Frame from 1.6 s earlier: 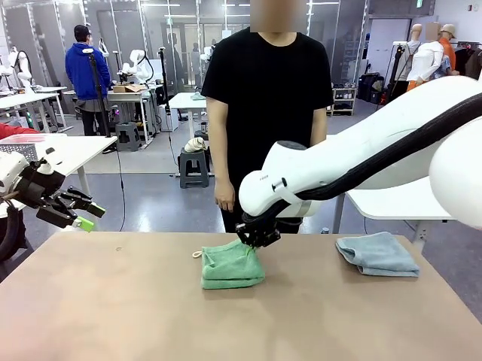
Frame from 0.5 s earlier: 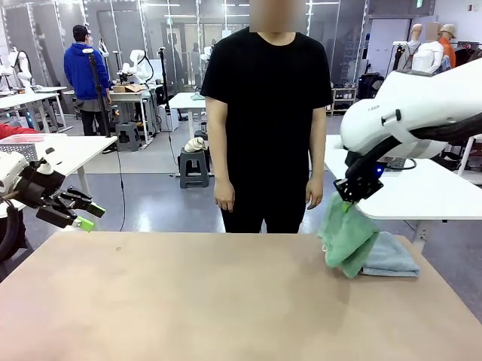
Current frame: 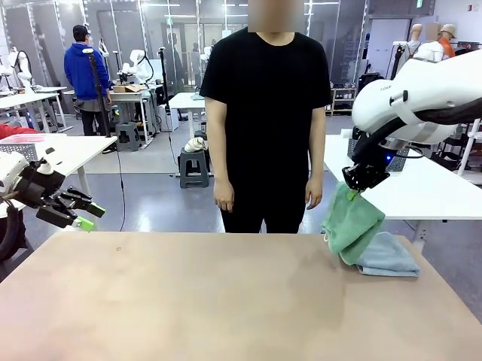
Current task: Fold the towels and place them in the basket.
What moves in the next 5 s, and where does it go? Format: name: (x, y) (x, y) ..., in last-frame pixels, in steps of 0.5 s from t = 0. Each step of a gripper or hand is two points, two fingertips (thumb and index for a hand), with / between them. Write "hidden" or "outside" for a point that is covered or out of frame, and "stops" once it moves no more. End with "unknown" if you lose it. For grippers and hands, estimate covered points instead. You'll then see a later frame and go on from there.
green towel: (352, 223) (355, 223) (357, 223) (361, 224) (367, 231) (372, 236) (373, 238) (375, 240) (379, 248) stops
hand on the left: (233, 205)/(230, 212) (235, 204)/(232, 212) (237, 204)/(234, 212) (239, 204)/(236, 212) (238, 204)/(235, 212) (238, 203)/(235, 212) (243, 201)/(239, 209) (247, 199)/(244, 207) (256, 199)/(253, 207) (263, 203)/(261, 211) (231, 214)/(229, 222)
robot's right gripper: (354, 198)/(352, 198) (359, 195)/(357, 195) (360, 197)/(358, 197) (360, 197)/(359, 197) (372, 210)/(371, 210) (380, 217)/(379, 216) (387, 224)/(384, 223) (397, 226)/(382, 223) (414, 212)/(394, 208) (480, 147)/(442, 141) outside/(445, 95)

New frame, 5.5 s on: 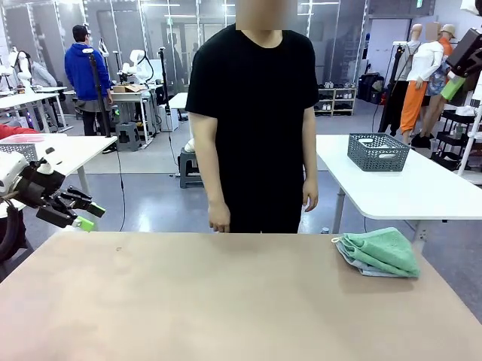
green towel: (380, 250) (380, 250) (380, 250) (381, 250) (382, 249) (382, 242) (381, 209) (379, 175) (378, 148) stops
hand on the left: (229, 225)/(227, 233) (304, 216)/(305, 223) (358, 234)/(337, 262) (359, 234)/(343, 260) (360, 234)/(348, 259) (363, 228)/(356, 251) (375, 194)/(368, 213) (387, 160)/(380, 176) (391, 138)/(385, 150) (368, 161)/(360, 172) (345, 184)/(335, 193)
hand on the right: (304, 205)/(305, 211) (324, 210)/(322, 216) outside outside outside outside outside outside (362, 139)/(367, 145) (349, 141)/(350, 148) (336, 143)/(334, 151)

